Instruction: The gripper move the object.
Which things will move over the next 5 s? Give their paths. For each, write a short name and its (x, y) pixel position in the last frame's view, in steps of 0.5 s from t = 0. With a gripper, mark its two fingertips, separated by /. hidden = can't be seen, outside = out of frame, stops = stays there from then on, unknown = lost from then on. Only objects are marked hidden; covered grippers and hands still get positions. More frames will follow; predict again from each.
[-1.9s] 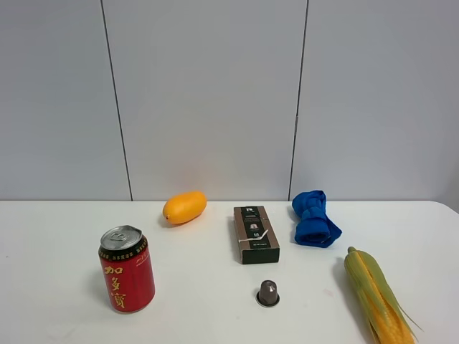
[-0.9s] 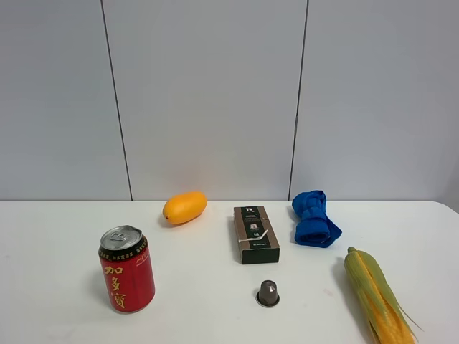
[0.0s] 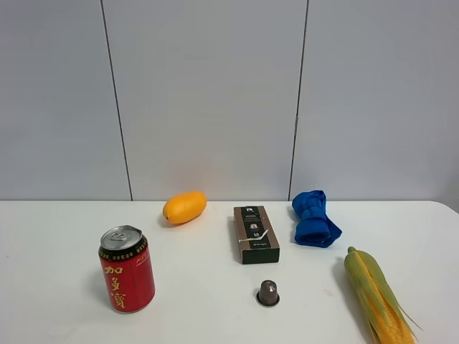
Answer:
red drink can: (127, 269) (127, 269) (127, 269) (127, 269) (127, 269) (127, 269) (127, 269) (127, 269) (126, 268) (141, 222) (160, 168)
black robot gripper: outside (32, 139)/(10, 131) (109, 199)/(77, 185) (127, 226)/(93, 210) (143, 252)/(110, 231) (153, 264)/(117, 240) (158, 269)/(121, 245) (158, 278)/(122, 253) (153, 274)/(124, 258) (170, 225)/(139, 210) (191, 169)/(156, 153)

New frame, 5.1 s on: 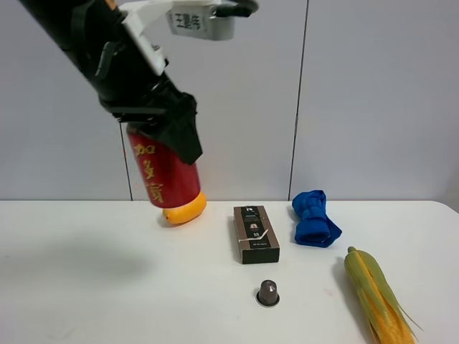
red drink can: (163, 159) (240, 184) (291, 209) (298, 224) (314, 240) (315, 250) (316, 261) stops
black robot gripper: (194, 160)/(159, 143) (270, 189)/(233, 171) (319, 217)/(281, 196) (325, 234)/(289, 211) (339, 251)/(304, 227) (340, 263)/(306, 238) (340, 275)/(307, 249) (351, 278)/(304, 239) (330, 216)/(284, 181) (251, 167)/(212, 141) (165, 144)/(126, 126)

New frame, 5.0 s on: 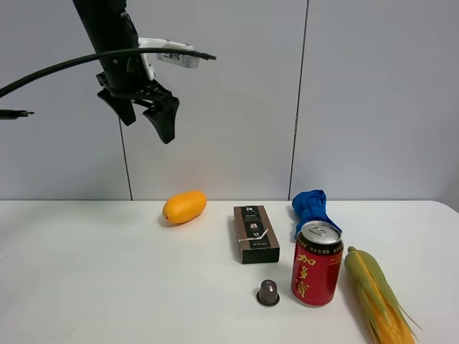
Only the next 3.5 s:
black robot gripper: (168, 142)/(129, 125) (129, 167)/(91, 146) (16, 218)/(0, 195) outside outside outside outside outside

